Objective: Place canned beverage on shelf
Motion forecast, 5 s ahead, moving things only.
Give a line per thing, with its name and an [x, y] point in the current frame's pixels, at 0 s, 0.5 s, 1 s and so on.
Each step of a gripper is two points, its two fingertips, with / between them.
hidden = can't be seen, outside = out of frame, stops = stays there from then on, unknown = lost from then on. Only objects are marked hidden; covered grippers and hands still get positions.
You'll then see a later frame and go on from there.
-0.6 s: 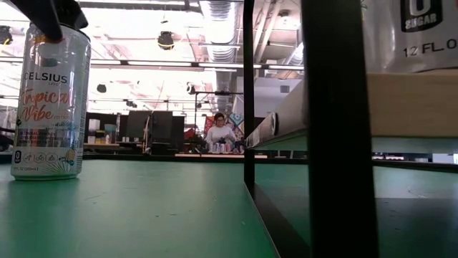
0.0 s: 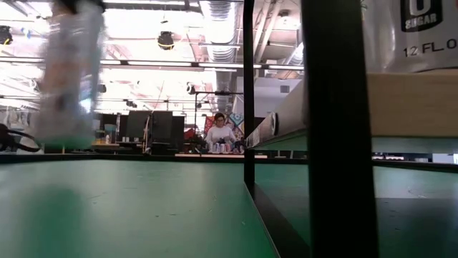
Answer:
white Celsius Tropical Vibe can: [69, 75] [151, 52] [233, 28] [315, 4] [315, 11] [315, 15] [317, 18] [319, 20] [320, 21] stops
robot's left gripper: [90, 45]/[74, 25] [182, 2]/outside outside outside outside outside outside [293, 9]/outside [298, 6]/outside [303, 2]/outside outside

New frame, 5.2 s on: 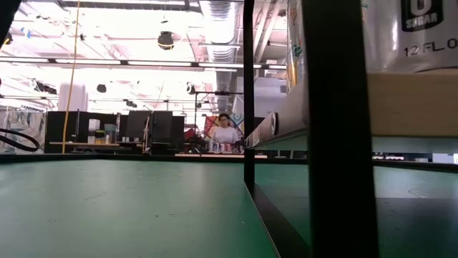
robot's left gripper: outside outside outside outside [110, 1]/[110, 1] [122, 33]/[122, 33] [126, 45]/[126, 45] [125, 80]/[125, 80] [108, 63]/[108, 63] [95, 35]/[95, 35] [107, 70]/[107, 70]
robot's right gripper: outside outside outside outside [330, 20]/[330, 21] [346, 48]/[346, 49] [354, 70]/[354, 71] [361, 78]/[360, 79] stops

